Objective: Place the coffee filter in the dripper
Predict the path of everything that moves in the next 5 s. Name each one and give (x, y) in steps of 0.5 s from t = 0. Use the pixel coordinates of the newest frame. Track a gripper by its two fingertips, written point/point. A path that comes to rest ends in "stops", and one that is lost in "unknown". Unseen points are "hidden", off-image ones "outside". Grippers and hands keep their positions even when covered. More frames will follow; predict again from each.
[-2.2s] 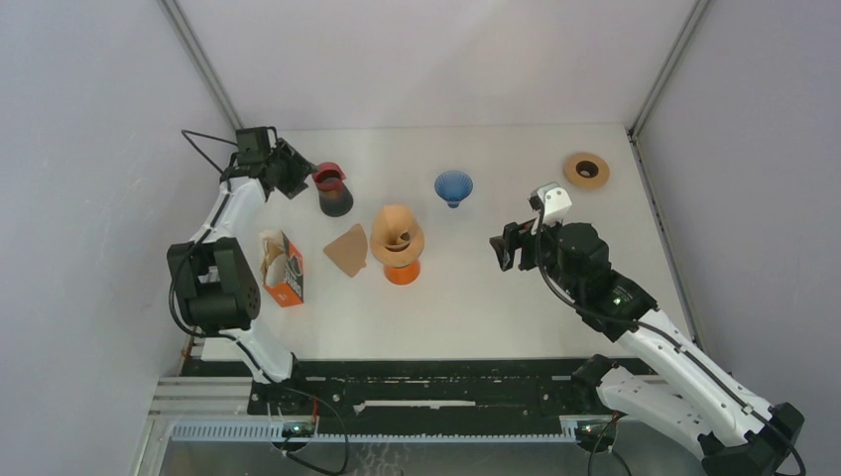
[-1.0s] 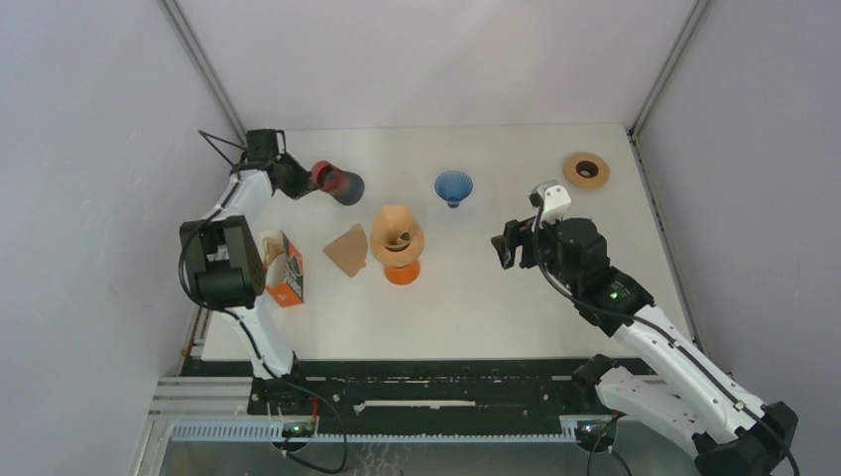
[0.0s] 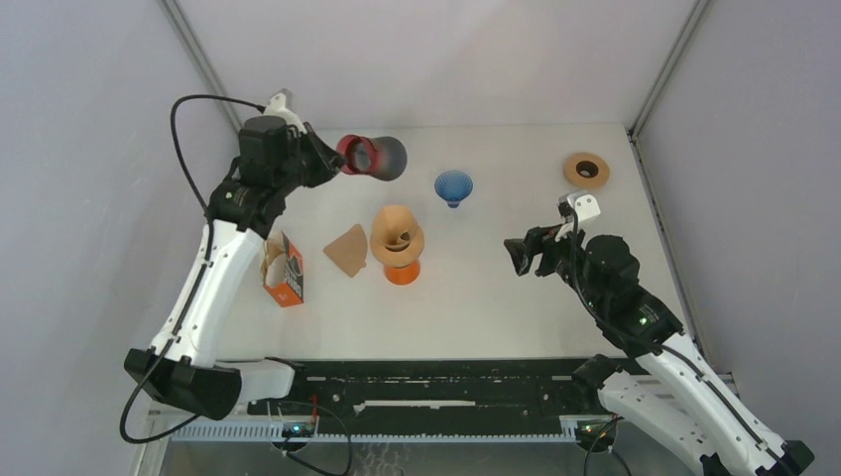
glass carafe with red rim: (373, 156) (418, 199) (462, 242) (473, 259) (474, 269) stops
robot's left gripper: (345, 158)/(345, 158) (411, 204)/(411, 204) (452, 230)/(452, 230) (461, 243)/(461, 243) (463, 252)/(463, 252) (461, 250)/(465, 251) (457, 243)/(468, 247) (419, 193)/(447, 200) (313, 202)/(354, 201) (276, 227)/(318, 220) (259, 229)/(302, 218)
robot's right gripper: (507, 239)/(537, 229) (516, 241)/(546, 233) (529, 240)/(560, 235) (529, 241)/(561, 237) (529, 241)/(561, 237) (529, 241)/(561, 237) (528, 241)/(560, 237) (515, 243)/(551, 237) (515, 228)/(552, 225) (555, 197)/(582, 212) (593, 175)/(601, 197)

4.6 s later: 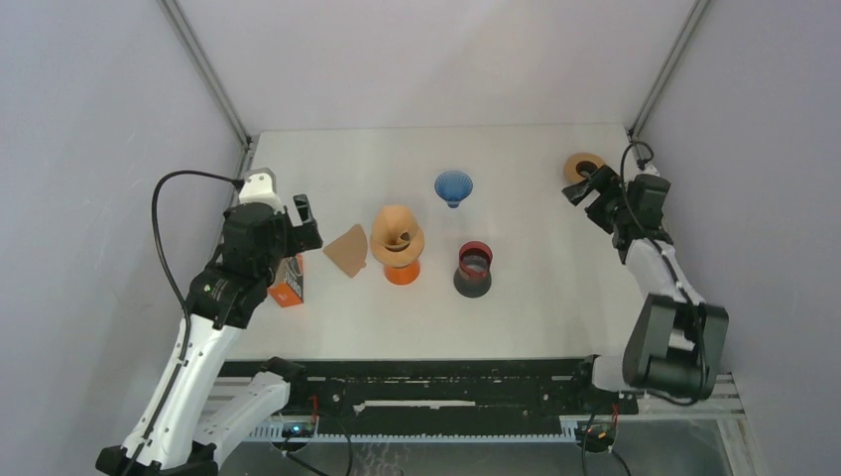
wooden ring holder: (586, 170) (586, 170) (586, 170) (586, 170) (582, 171) (571, 171) (544, 181) (509, 205) (483, 237) (473, 257) (473, 258)
robot's left gripper: (270, 229)/(313, 221) (256, 230)/(300, 219) (252, 229)/(295, 216) (250, 229)/(293, 216) (250, 228)/(293, 215) (250, 231)/(292, 218) (250, 230)/(293, 217) (255, 229)/(297, 217) stops
robot's right gripper: (568, 189)/(589, 208) (597, 174)/(603, 196) (600, 174)/(601, 194) (601, 166)/(600, 183) (596, 169)/(596, 172) (583, 174)/(583, 176) (558, 174)/(558, 176) (519, 201)/(519, 202) (492, 232)/(492, 234) (483, 250)/(483, 252) (488, 248)/(488, 250)

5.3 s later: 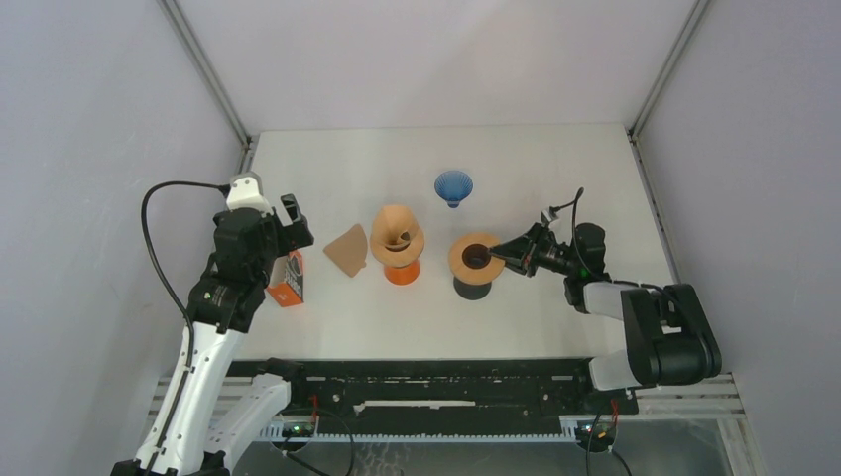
robot's right gripper: (489, 249)/(490, 251) (492, 246)/(495, 253) (494, 244)/(500, 251) (493, 239)/(501, 247) (492, 236)/(501, 244) (502, 228)/(512, 237) (507, 233)/(522, 240) (490, 199)/(507, 204) (469, 187)/(487, 193) (462, 184)/(472, 188) (472, 190)/(472, 190)

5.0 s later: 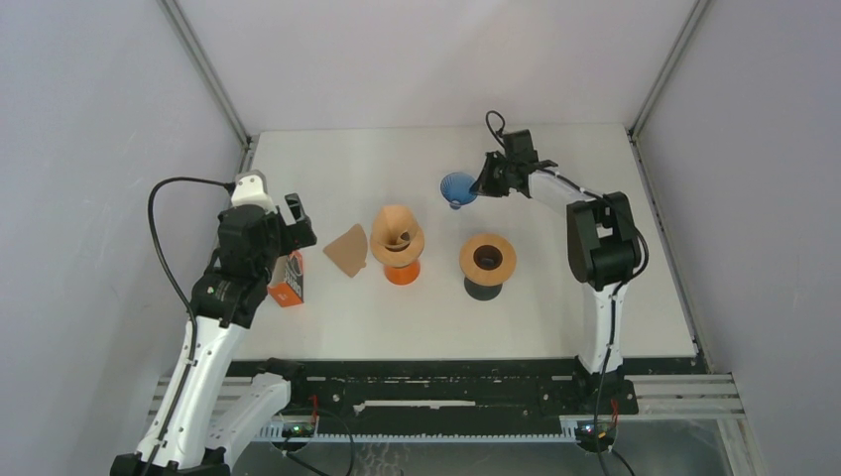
blue cone dripper: (459, 189) (472, 180) (487, 189) (491, 223) (488, 244) (487, 245) (489, 243) (489, 245) (489, 245) (486, 244) (483, 242)
robot's left gripper: (265, 229)/(307, 219) (277, 227)/(317, 219) (310, 217)/(345, 213) (365, 216)/(398, 218) (412, 215)/(444, 221) (439, 224)/(467, 230) (440, 223)/(468, 229) (447, 224)/(472, 230) (457, 234)/(476, 238) (465, 242)/(472, 244) (467, 242)/(470, 242)
robot's right gripper: (473, 190)/(473, 190) (489, 178)/(489, 178) (505, 187)/(505, 187) (507, 222)/(507, 222) (502, 241)/(502, 241) (503, 241)/(503, 241) (506, 237)/(506, 237) (506, 242)/(506, 242) (505, 242)/(505, 242) stops

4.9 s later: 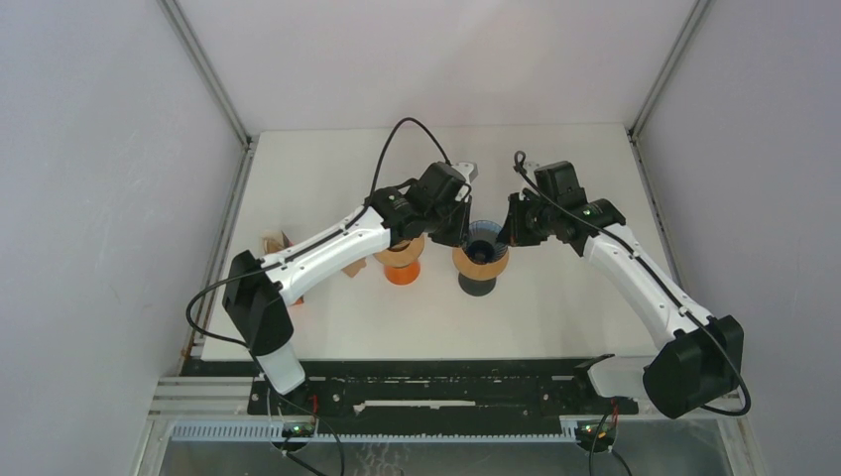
robot's left gripper: (467, 242)/(470, 242) (466, 242)/(468, 242) (464, 241)/(466, 241) (458, 238)/(464, 239) (449, 237)/(463, 240) (436, 224)/(464, 230) (371, 209)/(409, 212) (300, 229)/(339, 221) (265, 246)/(296, 233) (261, 262)/(278, 257) (263, 269)/(272, 267)
robot's right gripper: (500, 240)/(500, 240) (497, 240)/(497, 240) (495, 238)/(495, 238) (492, 235)/(493, 235) (490, 240)/(498, 239) (489, 232)/(505, 230) (501, 231)/(525, 226) (514, 241)/(542, 235) (523, 244)/(551, 238) stops

